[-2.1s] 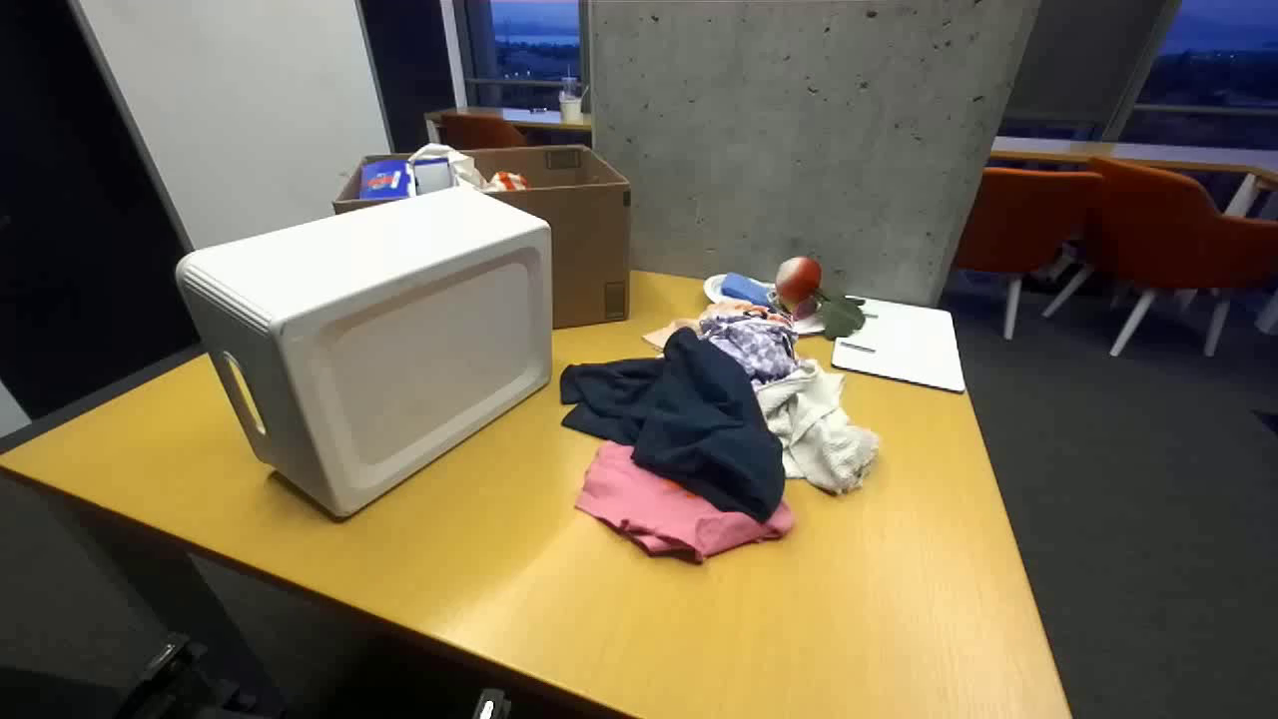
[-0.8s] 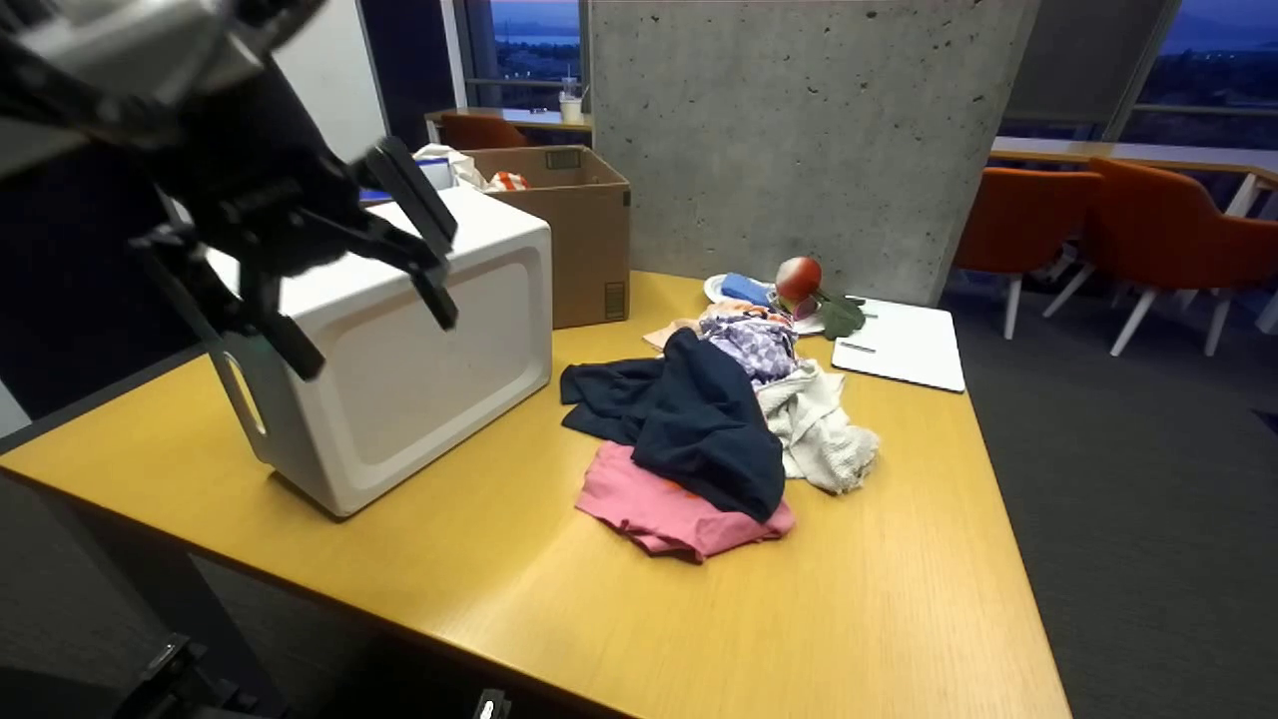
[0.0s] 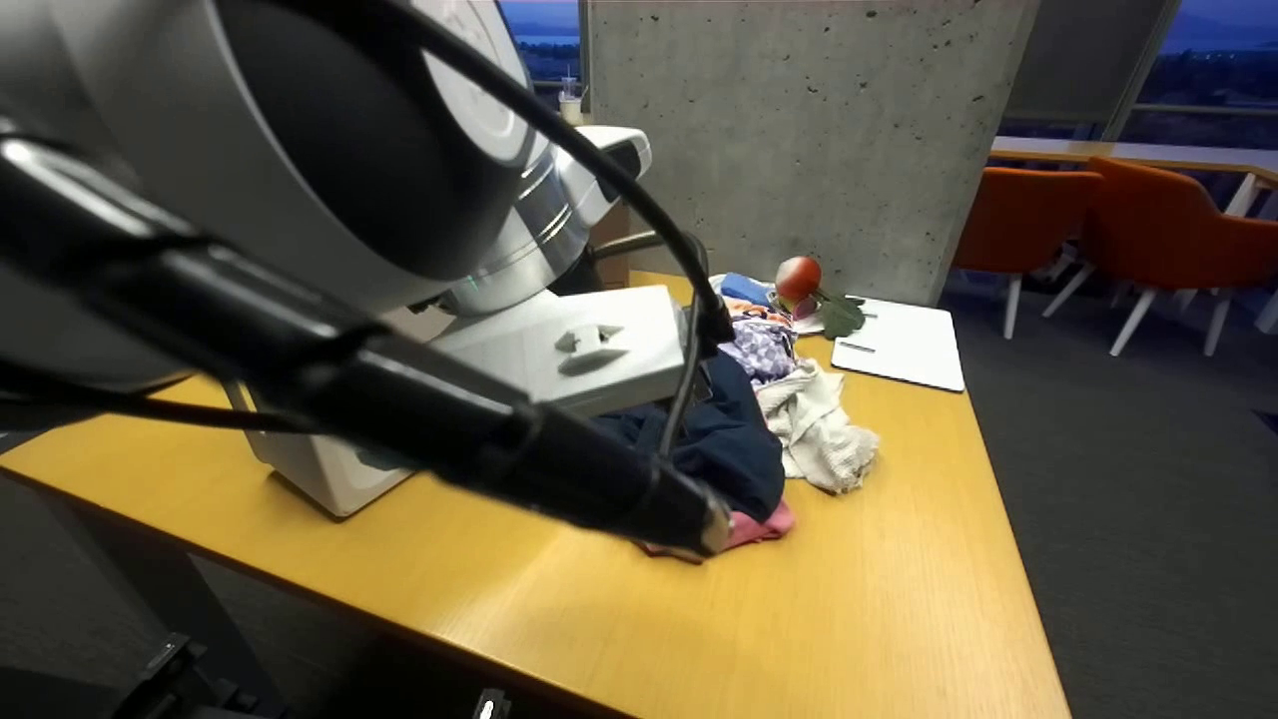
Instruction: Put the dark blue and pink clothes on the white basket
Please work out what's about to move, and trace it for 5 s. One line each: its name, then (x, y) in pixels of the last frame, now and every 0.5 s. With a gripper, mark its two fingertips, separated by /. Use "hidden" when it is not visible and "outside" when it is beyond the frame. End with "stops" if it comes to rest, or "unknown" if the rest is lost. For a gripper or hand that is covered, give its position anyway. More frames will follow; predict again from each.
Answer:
dark blue garment: (683, 419) (683, 419) (683, 419) (683, 419) (683, 419) (683, 419) (683, 419) (683, 419) (683, 419) (692, 410) (729, 360)
gripper: (678, 429)/(567, 460) (739, 373)/(633, 414) (737, 340)/(658, 371) (788, 313)/(712, 333) (765, 345)/(695, 362) (727, 386)/(660, 404) (778, 444)/(710, 474) (796, 440)/(734, 478) (778, 449)/(735, 477) (770, 454)/(760, 460) (792, 342)/(785, 347)

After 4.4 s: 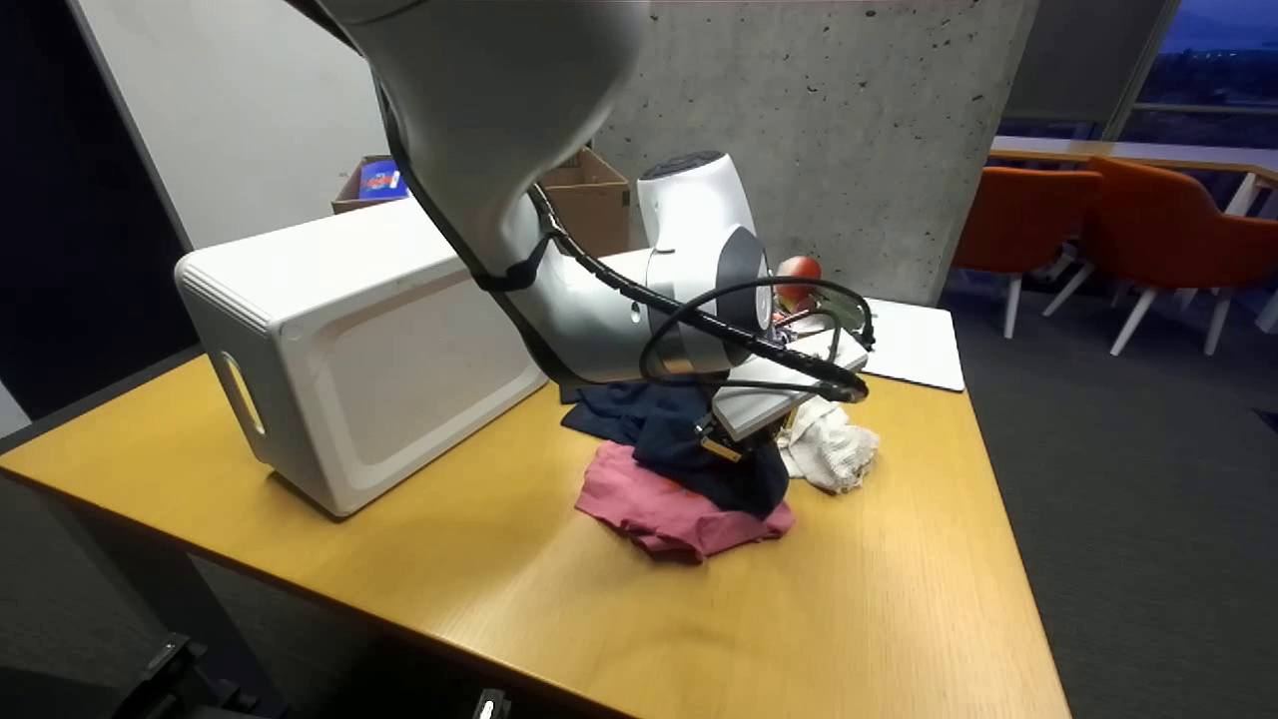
dark blue garment: (685, 419) (722, 370) (759, 321) (722, 235) (616, 198) (552, 194) (509, 179) (467, 155) (425, 130) (441, 176) (479, 247)
gripper: (771, 455)/(755, 465) (784, 379)/(776, 383) (833, 189)/(824, 195) (772, 52)/(763, 59) outside outside outside/(542, 3) outside outside (369, 4)/(335, 15) outside/(353, 17)

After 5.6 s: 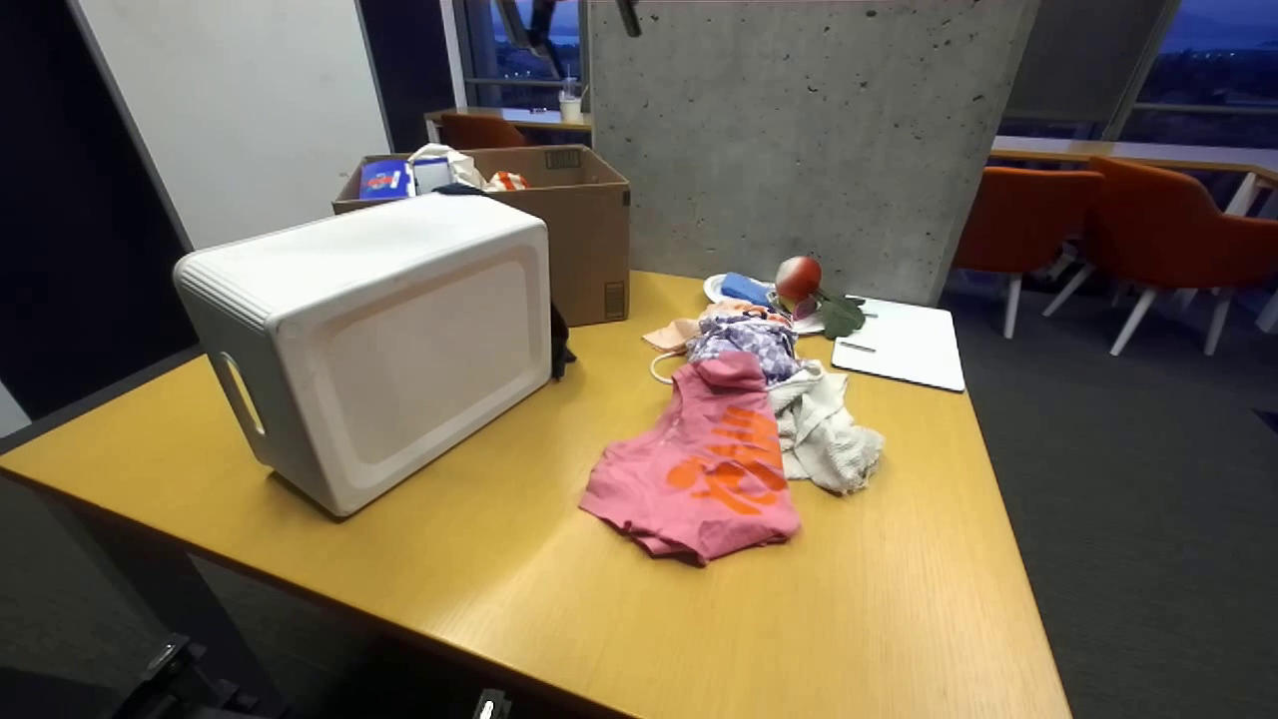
pink shirt with orange print: (699, 469) (699, 469) (699, 469) (699, 469) (699, 469) (699, 469) (699, 469) (706, 466) (712, 463) (745, 419) (737, 327)
gripper: (635, 35)/(568, 76) (780, 99)/(703, 145) (774, 244)/(699, 273) (728, 305)/(660, 321) (741, 356)/(673, 368) (770, 386)/(703, 398) (786, 392)/(721, 406) (782, 388)/(736, 400) (768, 390)/(758, 392) (791, 328)/(787, 329) (774, 194)/(770, 196)

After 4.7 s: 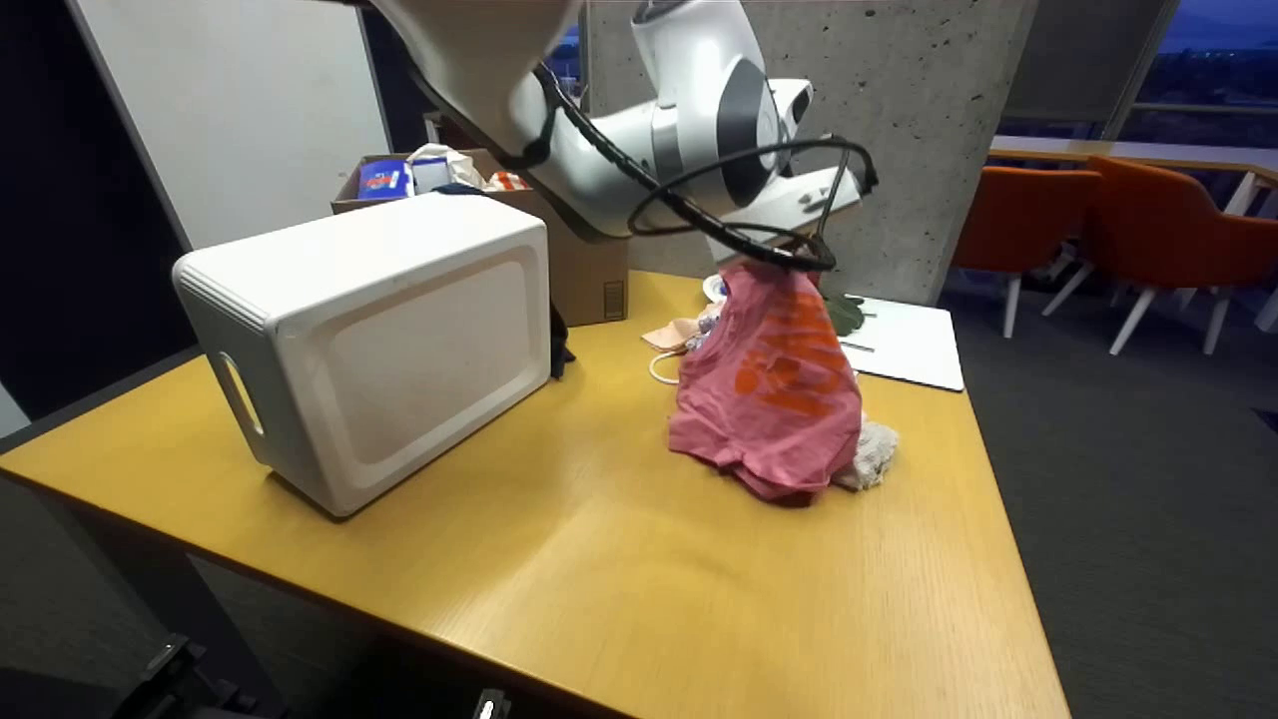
pink shirt with orange print: (769, 385) (709, 275) (632, 193) (535, 191) (529, 188) (499, 189) (493, 210) (497, 235) (497, 249) (481, 230) (471, 224)
gripper: (793, 265)/(789, 267) (755, 135)/(750, 138) (638, 5)/(634, 10) (542, 15)/(538, 19) (514, 24)/(510, 27) (443, 46)/(439, 48) (415, 90)/(411, 92) (416, 131)/(412, 133) (425, 157)/(421, 158) (398, 122)/(394, 123) (371, 136)/(366, 138)

